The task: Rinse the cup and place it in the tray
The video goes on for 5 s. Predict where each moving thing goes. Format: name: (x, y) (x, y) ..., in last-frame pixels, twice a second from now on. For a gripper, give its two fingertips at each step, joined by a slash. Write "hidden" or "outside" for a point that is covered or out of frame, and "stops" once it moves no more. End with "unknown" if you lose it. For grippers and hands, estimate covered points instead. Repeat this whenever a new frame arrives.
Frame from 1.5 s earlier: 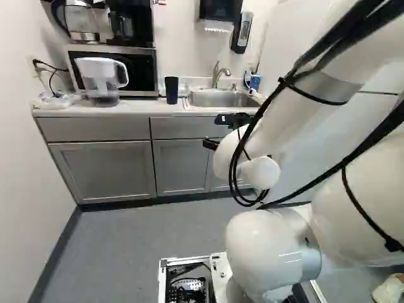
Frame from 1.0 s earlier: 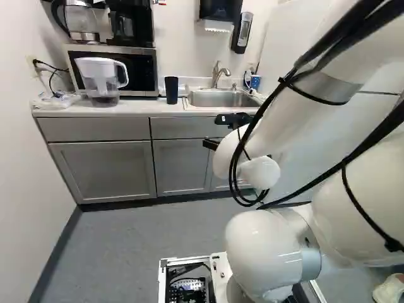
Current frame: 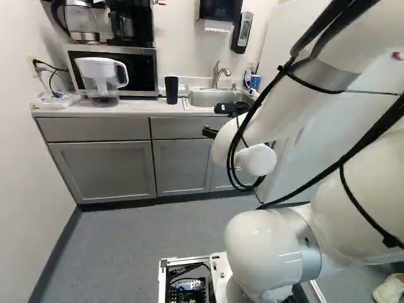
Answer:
black robot gripper: (206, 127)/(242, 127) (206, 118)/(242, 119) (206, 110)/(242, 110) (206, 101)/(242, 102) (205, 94)/(242, 94) (205, 88)/(242, 88) (205, 82)/(242, 83) (205, 77)/(242, 78) (205, 72)/(242, 73) (205, 67)/(242, 68) (205, 62)/(242, 63)

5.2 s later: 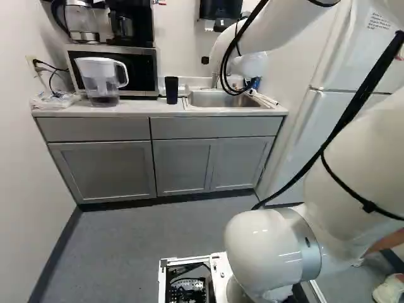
dark blue cup: (172, 90) (172, 90) (172, 90) (170, 90) (166, 91) (166, 91) (166, 92) (167, 93) (168, 93) (170, 94) (162, 96)

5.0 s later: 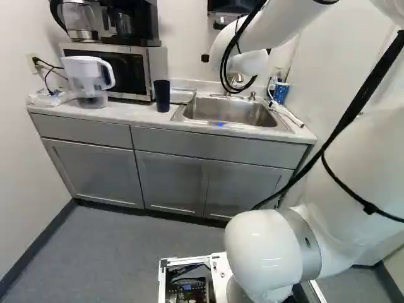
dark blue cup: (162, 96) (155, 99) (151, 101) stops
black robot gripper: (206, 58)/(242, 59) (206, 58)/(242, 59) (206, 58)/(242, 59) (206, 58)/(242, 59) (207, 59)/(242, 60) (208, 59)/(242, 60) (208, 60)/(241, 60) (208, 62)/(240, 63) (207, 64)/(239, 65) (207, 66)/(237, 67) (206, 66)/(235, 67)

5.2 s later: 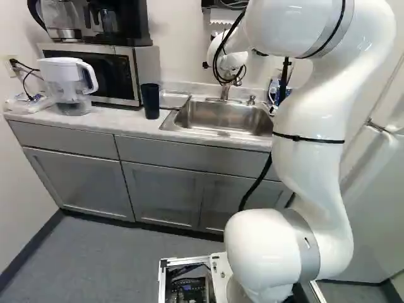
black robot gripper: (206, 66)/(234, 67) (205, 66)/(232, 66) (207, 66)/(235, 67) (209, 67)/(239, 67) (212, 68)/(243, 69) (218, 71)/(249, 72) (223, 75)/(255, 77) (224, 84)/(258, 86) (226, 97)/(259, 100) (226, 109)/(259, 112) (223, 114)/(256, 116)

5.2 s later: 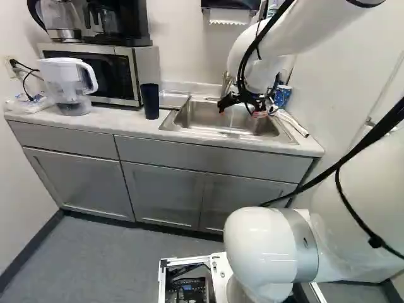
black robot gripper: (222, 114)/(254, 116) (211, 114)/(242, 115) (200, 114)/(231, 114) (188, 113)/(219, 113) (176, 112)/(209, 110) (165, 110)/(198, 108) (154, 109)/(188, 106) (146, 109)/(180, 109) (142, 111)/(175, 112) (139, 110)/(172, 112) (136, 108)/(170, 110)

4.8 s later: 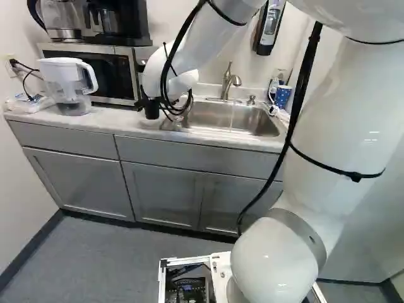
dark blue cup: (151, 101) (151, 101) (151, 101) (151, 101) (151, 101) (151, 101) (151, 100) (151, 99) (160, 91) (170, 87) (180, 87)
black robot gripper: (137, 109)/(170, 111) (135, 107)/(169, 109) (134, 105)/(168, 107) (134, 103)/(168, 105) (134, 102)/(167, 103) (136, 101)/(166, 102) (139, 101)/(164, 101) (142, 100)/(162, 100) (151, 92)/(170, 92) (161, 87)/(180, 88) (171, 86)/(190, 87)

